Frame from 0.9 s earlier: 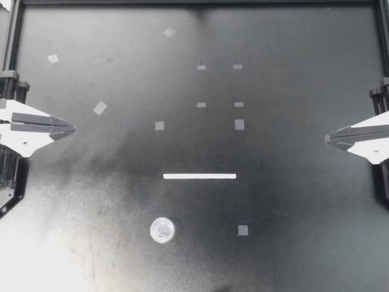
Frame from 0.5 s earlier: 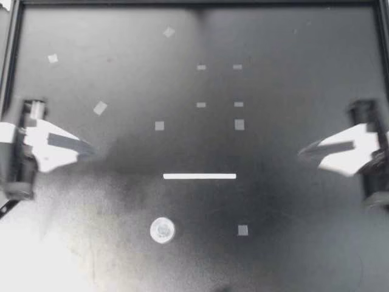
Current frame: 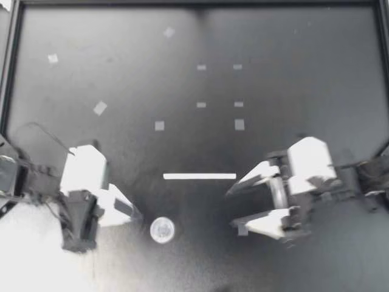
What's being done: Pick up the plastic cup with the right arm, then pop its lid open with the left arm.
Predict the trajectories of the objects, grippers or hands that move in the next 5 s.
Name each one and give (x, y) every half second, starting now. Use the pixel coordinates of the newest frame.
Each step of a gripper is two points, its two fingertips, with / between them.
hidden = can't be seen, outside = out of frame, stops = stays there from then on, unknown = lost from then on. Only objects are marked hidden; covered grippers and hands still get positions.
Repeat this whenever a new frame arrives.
clear plastic cup: (163, 230) (163, 230) (163, 230) (163, 230) (163, 230) (169, 233) (169, 234) (168, 233) (170, 228) (180, 214) (189, 201)
clear plastic lid: (162, 231) (162, 231) (162, 231) (162, 231) (162, 231) (163, 233) (162, 233) (162, 233) (164, 229) (176, 214) (188, 200)
robot's left gripper: (134, 214)/(134, 214) (147, 230)/(147, 230) (147, 230)/(147, 230) (151, 227)/(151, 227) (152, 225)/(152, 225) (151, 225)/(151, 225) (152, 225)/(152, 225) (151, 224)/(151, 224) (156, 210)/(156, 210) (153, 199)/(153, 199) (152, 201)/(151, 201)
robot's right gripper: (240, 227)/(233, 185) (198, 244)/(196, 207) (182, 248)/(181, 212) (182, 249)/(181, 212) (179, 250)/(178, 213) (178, 250)/(177, 213) (175, 249)/(175, 213) (172, 242)/(173, 221) (173, 240)/(171, 223) (195, 209)/(193, 191) (194, 211)/(192, 193)

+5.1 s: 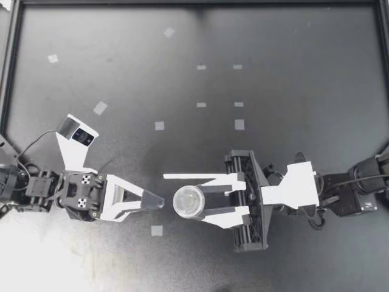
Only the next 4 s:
clear plastic cup: (189, 202) (182, 204) (184, 203) (190, 211) (192, 209) (194, 204) stops
clear plastic lid: (188, 201) (181, 204) (182, 203) hidden hidden (134, 193) stops
robot's left gripper: (153, 202)/(150, 201) (160, 205)/(148, 199) (160, 204)/(147, 197) (160, 197)/(144, 197) (149, 176)/(139, 215) (159, 180)/(152, 221) stops
robot's right gripper: (194, 212)/(192, 193) (187, 214)/(185, 196) (186, 211)/(185, 194) (195, 222)/(193, 205) (197, 218)/(195, 201) stops

